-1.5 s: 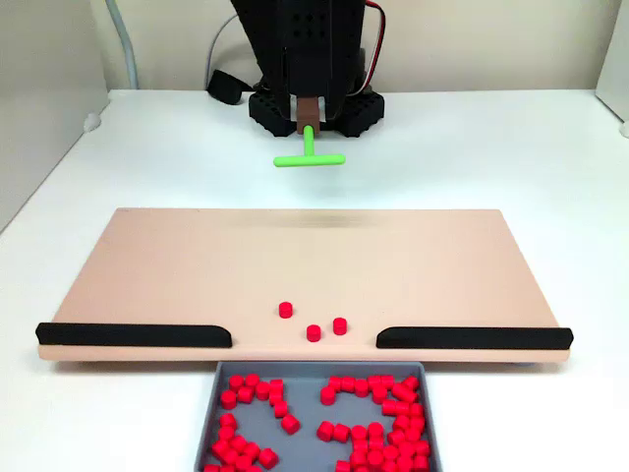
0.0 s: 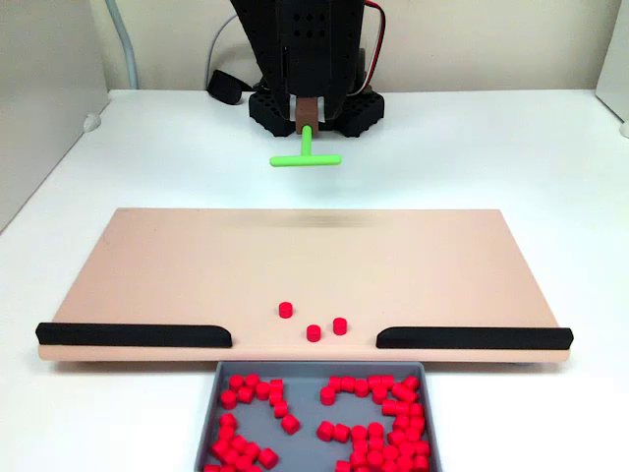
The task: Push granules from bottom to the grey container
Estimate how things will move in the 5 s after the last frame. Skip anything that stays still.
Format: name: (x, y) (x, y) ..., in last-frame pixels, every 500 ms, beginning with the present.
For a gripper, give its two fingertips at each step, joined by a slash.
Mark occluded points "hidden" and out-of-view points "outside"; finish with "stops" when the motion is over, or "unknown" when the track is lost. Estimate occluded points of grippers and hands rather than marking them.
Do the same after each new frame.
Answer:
green T-shaped pusher with brown handle: (307, 134) (308, 134) (304, 125) (300, 140) (297, 161) (295, 185) (306, 218) (317, 237) (320, 242) (319, 246) (313, 258)
black robot gripper: (287, 119)/(327, 119) (287, 119)/(328, 119) (283, 112)/(324, 112) (279, 127)/(321, 127) (276, 147)/(317, 147) (275, 169)/(317, 169) (288, 201)/(329, 202) (298, 219)/(339, 220) (300, 224)/(341, 224) (299, 227)/(340, 227) (293, 238)/(335, 238)

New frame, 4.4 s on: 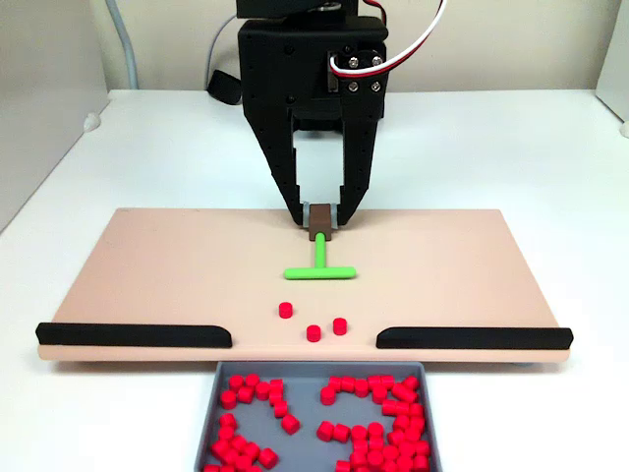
green T-shaped pusher with brown handle: (320, 244) (313, 256) (311, 269) (308, 282) (308, 294) (306, 305) (306, 301) (313, 247) (320, 193) (319, 145) (315, 128)
red cylindrical granule: (285, 310) (285, 310) (284, 319) (283, 328) (281, 350) (277, 402) stops
red cylindrical granule: (313, 333) (313, 333) (313, 333) (313, 333) (314, 349) (316, 392) stops
red cylindrical granule: (340, 325) (340, 325) (340, 327) (340, 329) (339, 346) (334, 382) stops
black robot gripper: (300, 225)/(341, 225) (294, 236)/(335, 236) (291, 248)/(333, 248) (288, 259)/(332, 260) (287, 270)/(332, 271) (285, 281)/(331, 282) (284, 276)/(332, 277) (290, 226)/(338, 226) (296, 175)/(344, 176) (296, 133)/(342, 133) (294, 118)/(338, 118)

